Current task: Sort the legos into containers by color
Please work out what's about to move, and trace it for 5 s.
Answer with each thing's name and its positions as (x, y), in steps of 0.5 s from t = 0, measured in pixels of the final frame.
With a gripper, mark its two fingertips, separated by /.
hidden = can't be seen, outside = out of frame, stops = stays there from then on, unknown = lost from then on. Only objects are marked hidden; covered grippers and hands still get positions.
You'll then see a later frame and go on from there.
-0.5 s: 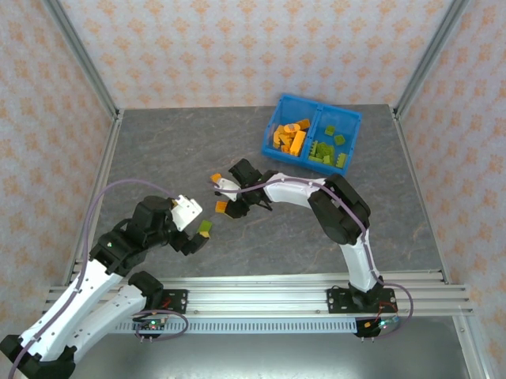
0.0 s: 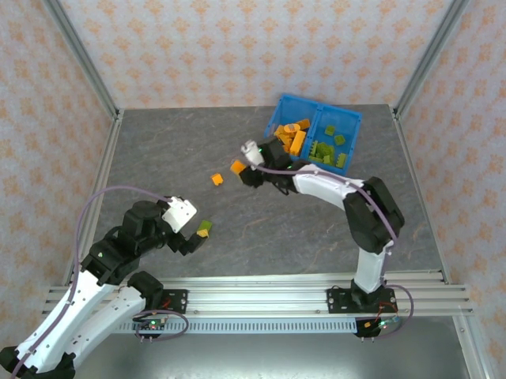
orange square lego brick: (238, 167) (260, 147) (281, 126) (285, 122) (285, 122) (285, 122) hidden hidden hidden (285, 122) (285, 122)
small orange lego brick: (217, 179) (217, 179) (217, 179) hidden hidden hidden hidden (293, 99) hidden (289, 127) (289, 127)
robot's left gripper: (183, 205)/(205, 229) (184, 205)/(205, 230) (177, 196)/(204, 207) (193, 187)/(218, 183) (209, 179)/(230, 173) (212, 180)/(220, 178) (242, 145)/(248, 144) (288, 109)/(295, 110) (285, 108)/(301, 109) (211, 105)/(232, 104) (118, 187)/(153, 181)
robot's right gripper: (241, 176)/(246, 172) (290, 118)/(297, 118) (285, 114)/(298, 115) (284, 120)/(307, 122) (276, 156)/(300, 154) (264, 179)/(286, 176) (275, 175)/(299, 173) (291, 167)/(319, 168) (294, 169)/(322, 170) (258, 195)/(282, 185) (206, 223)/(233, 214)

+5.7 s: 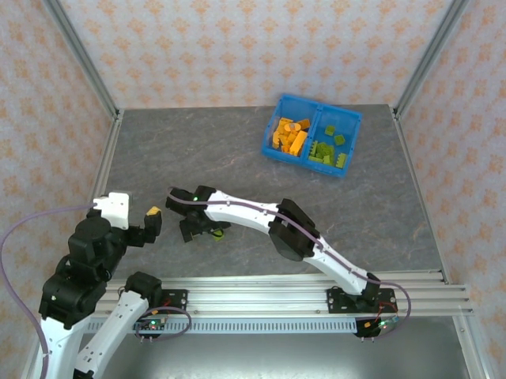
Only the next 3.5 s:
green rectangular lego brick: (217, 231) (216, 232) (244, 208) hidden hidden hidden hidden (321, 140)
robot's left gripper: (116, 203)/(154, 207) (144, 205)/(176, 219) (172, 209)/(195, 233) (199, 189)/(217, 214) (213, 176)/(236, 193) (194, 172)/(224, 179) (164, 177)/(194, 178) (146, 183)/(175, 180)
robot's right gripper: (194, 235)/(220, 226) (212, 237)/(226, 231) (235, 222)/(242, 220) (295, 162)/(302, 163) (332, 136)/(339, 138) (328, 126)/(342, 131) (352, 166)/(379, 179) (352, 179)/(378, 189)

